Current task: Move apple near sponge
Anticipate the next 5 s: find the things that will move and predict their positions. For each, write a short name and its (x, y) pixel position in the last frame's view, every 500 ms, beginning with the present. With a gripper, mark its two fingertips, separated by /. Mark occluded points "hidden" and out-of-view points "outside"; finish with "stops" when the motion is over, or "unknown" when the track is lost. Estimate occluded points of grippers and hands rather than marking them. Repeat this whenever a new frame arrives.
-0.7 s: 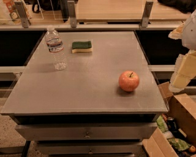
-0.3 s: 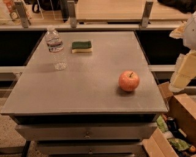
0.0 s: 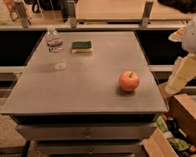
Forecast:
red apple: (129, 81) (129, 81) (129, 81) (129, 81) (128, 81) (126, 81) (120, 72) (110, 59) (102, 48) (98, 43) (95, 44)
robot gripper with yellow fingers: (169, 91)/(169, 38) (158, 94)/(160, 48) (149, 96)/(150, 54) (140, 98)/(140, 59) (129, 95)/(130, 66) (121, 92)/(121, 71) (115, 83)/(114, 64) (106, 69)/(105, 51) (98, 58)/(98, 41) (93, 52)/(94, 36) (90, 52)/(92, 38)

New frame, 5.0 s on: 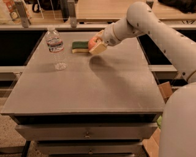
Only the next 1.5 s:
red apple: (95, 44) (94, 46) (92, 47) (92, 48)
robot gripper with yellow fingers: (90, 52)/(92, 38) (89, 54)/(91, 40) (89, 57)/(91, 40) (89, 59)/(92, 39)

